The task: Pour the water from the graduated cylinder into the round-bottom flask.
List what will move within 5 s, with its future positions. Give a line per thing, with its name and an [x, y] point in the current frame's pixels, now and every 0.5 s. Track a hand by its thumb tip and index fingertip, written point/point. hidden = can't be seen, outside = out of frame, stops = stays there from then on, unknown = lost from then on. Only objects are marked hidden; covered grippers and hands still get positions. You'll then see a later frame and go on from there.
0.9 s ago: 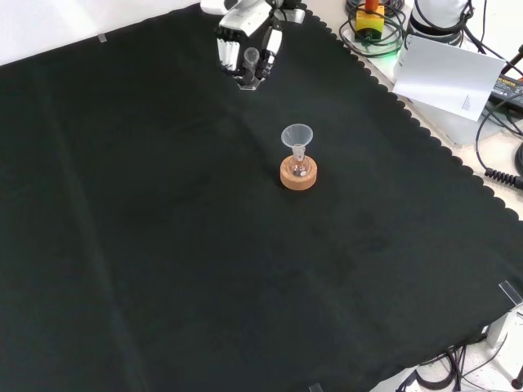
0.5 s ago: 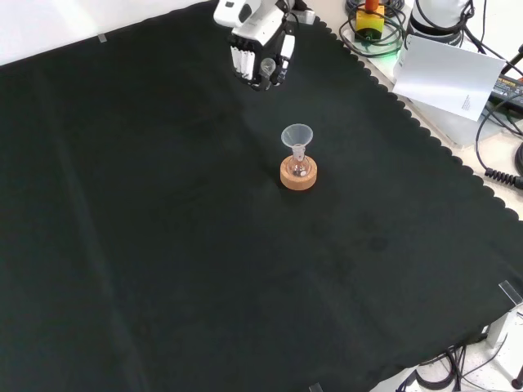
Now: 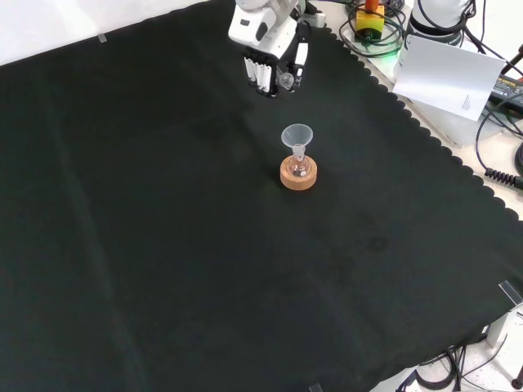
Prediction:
clear graduated cylinder: [279, 82] [284, 87] [287, 91] [288, 95] [286, 97] [285, 98] [288, 98] [288, 99] [287, 98] stops
five-fingered robot hand: [292, 85]/[274, 90] [297, 88]/[280, 97] [299, 92]/[282, 102] [299, 96]/[283, 106] [296, 98]/[282, 108] [295, 99]/[281, 109] [297, 99]/[283, 109] [297, 99]/[284, 108] [296, 98]/[283, 107] stops

